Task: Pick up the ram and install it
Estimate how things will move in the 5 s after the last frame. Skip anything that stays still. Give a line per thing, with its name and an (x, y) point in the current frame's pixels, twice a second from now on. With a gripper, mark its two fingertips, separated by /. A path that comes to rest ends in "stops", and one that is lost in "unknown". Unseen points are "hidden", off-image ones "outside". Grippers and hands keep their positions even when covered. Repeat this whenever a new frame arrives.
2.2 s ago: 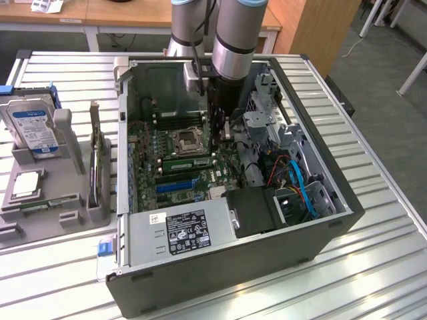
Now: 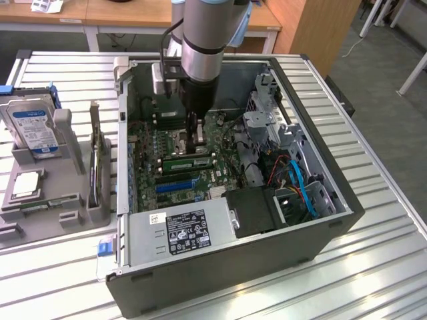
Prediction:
black robot gripper: (191, 153)/(191, 151) (186, 154)/(186, 151) (181, 155)/(181, 153) (180, 155)/(180, 153) (179, 156)/(179, 153) (179, 157)/(179, 154) stops

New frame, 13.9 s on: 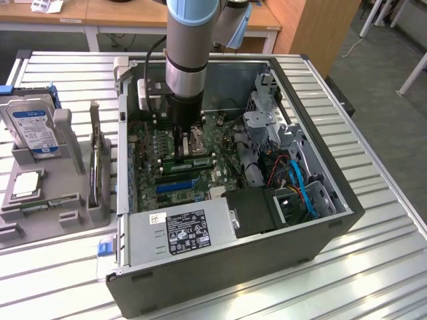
black robot gripper: (179, 163)/(179, 160) (179, 163)/(179, 160) (179, 163)/(179, 160) (179, 163)/(179, 160) (179, 161)/(179, 158) (179, 159)/(179, 157) (179, 155)/(179, 153) (179, 152)/(179, 149) (180, 147)/(180, 145) (180, 143)/(180, 140) (180, 138)/(180, 136)

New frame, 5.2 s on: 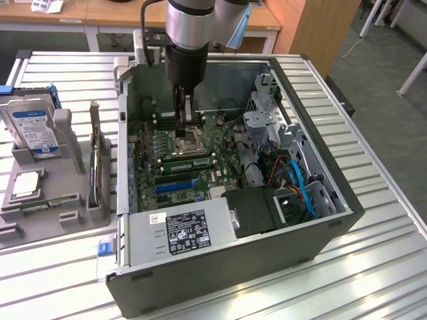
black robot gripper: (180, 137)/(180, 134) (181, 133)/(181, 130) (181, 130)/(181, 127) (181, 127)/(181, 124) (181, 125)/(181, 122) (181, 124)/(181, 121) (183, 124)/(183, 121) (186, 124)/(186, 121) (190, 124)/(190, 121) (194, 124)/(194, 121) (197, 123)/(197, 121)

